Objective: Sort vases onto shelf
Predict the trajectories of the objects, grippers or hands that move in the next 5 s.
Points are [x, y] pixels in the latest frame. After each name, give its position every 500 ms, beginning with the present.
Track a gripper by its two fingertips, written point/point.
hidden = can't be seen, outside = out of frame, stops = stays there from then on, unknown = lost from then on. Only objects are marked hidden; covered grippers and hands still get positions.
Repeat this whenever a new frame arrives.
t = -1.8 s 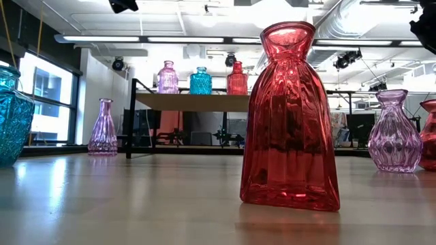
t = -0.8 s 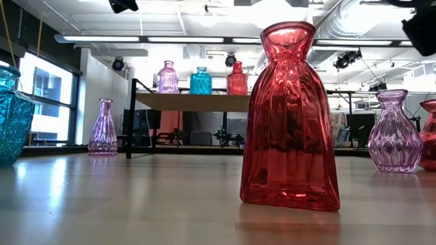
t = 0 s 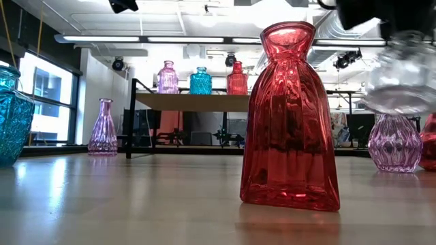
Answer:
robot's right gripper: [404, 52]/[404, 52] [334, 44]/[334, 44] [292, 47]/[292, 47] [283, 61]/[283, 61] [281, 73]/[281, 73] [281, 77]/[282, 77] [280, 77]/[281, 77] [280, 78]/[281, 79] [279, 78]/[281, 79] stops

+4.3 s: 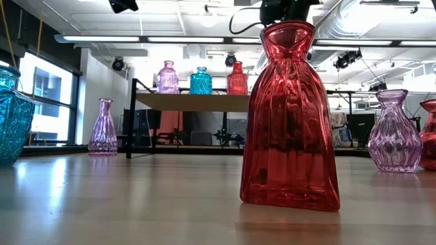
robot's right gripper: [278, 78]/[280, 79] [277, 78]/[280, 79] [275, 78]/[278, 79] [276, 73]/[279, 75] [272, 72]/[276, 74] [272, 78]/[276, 80] [274, 79]/[278, 80] [273, 77]/[277, 79] [273, 76]/[278, 79] [274, 74]/[279, 76] [282, 49]/[287, 53]

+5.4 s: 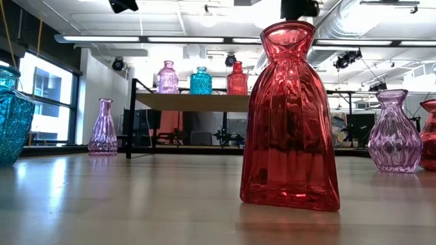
red square-based glass vase: [290, 120] [290, 120] [290, 120] [292, 120] [294, 120] [279, 107] [251, 85] [246, 48] [250, 55] [248, 65] [245, 71]
robot's right gripper: [282, 21]/[286, 29] outside/[294, 2] outside/[282, 9] outside/[298, 22] [293, 43]/[311, 70] [299, 73]/[301, 75] [263, 56]/[264, 57] [251, 19]/[251, 19] [253, 38]/[253, 38] [249, 52]/[249, 52] [248, 58]/[248, 58]

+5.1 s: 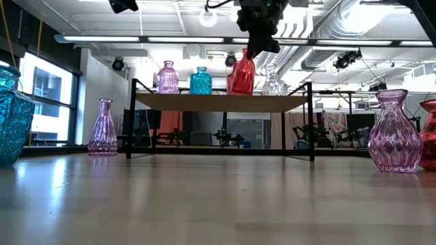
robot's right gripper: [248, 58]/[248, 58] [245, 61]/[246, 61] [244, 63]/[244, 64] [243, 64]/[244, 65] [239, 65]/[240, 67] [239, 66]/[241, 68] [240, 62]/[241, 64] [243, 49]/[246, 53] [258, 32]/[261, 37] outside/[268, 4] [293, 15]/[297, 19]

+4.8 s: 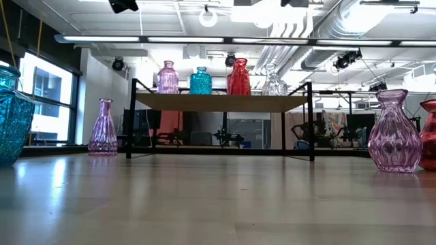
robot's left gripper: [137, 11]/[135, 4] [137, 11]/[135, 4] [137, 11]/[135, 4] [144, 8]/[142, 1] [149, 10]/[149, 3] [124, 37]/[126, 35] [111, 45]/[113, 44] [109, 60]/[113, 59] [99, 91]/[102, 90] [106, 96]/[109, 95] [104, 104]/[106, 104]
robot's right gripper: [279, 0]/[282, 6] [316, 26]/[322, 32] [360, 34]/[370, 42] [356, 55]/[364, 64] [331, 42]/[332, 51] [337, 24]/[337, 30] [353, 40]/[353, 44] stops

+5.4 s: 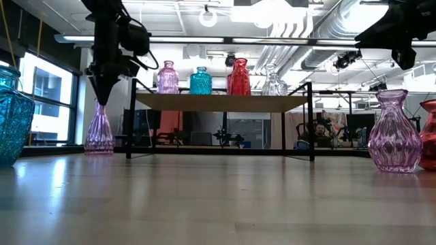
purple conical glass vase: [99, 129] [95, 127] [90, 114] [102, 82] [117, 65] [131, 52] [151, 53] [160, 62] [162, 70] stops
robot's left gripper: [103, 104]/[103, 104] [97, 101]/[97, 101] [88, 87]/[88, 87] [96, 52]/[96, 52] [106, 29]/[106, 29] [120, 25]/[120, 25] [142, 26]/[142, 26] [156, 38]/[156, 38] [160, 44]/[160, 44] [161, 45]/[161, 45] [160, 48]/[159, 48]

